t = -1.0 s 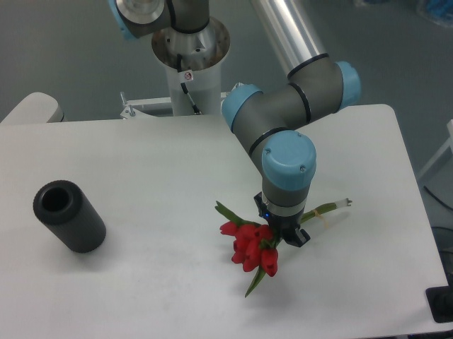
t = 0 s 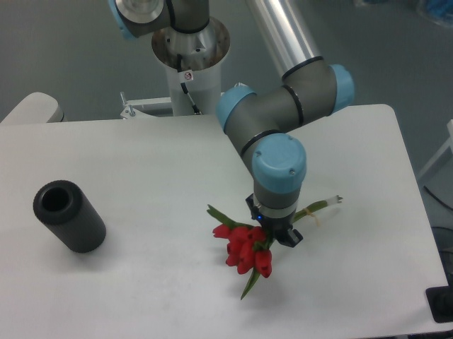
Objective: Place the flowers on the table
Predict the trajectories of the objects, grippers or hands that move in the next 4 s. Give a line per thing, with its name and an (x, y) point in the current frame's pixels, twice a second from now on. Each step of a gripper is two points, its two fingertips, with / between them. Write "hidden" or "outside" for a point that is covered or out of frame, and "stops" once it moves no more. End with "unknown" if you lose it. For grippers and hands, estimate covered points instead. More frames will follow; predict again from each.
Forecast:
bouquet of red tulips: (263, 239) (231, 238) (201, 239) (193, 238) (197, 238) (201, 240) stops
gripper: (276, 237)/(271, 232) (243, 233)/(239, 230) (213, 231)/(208, 229) (201, 229)/(194, 227) (217, 230)/(181, 219) (221, 235)/(186, 221) (247, 237)/(217, 214) (278, 242)/(251, 214) (297, 256)/(271, 226)

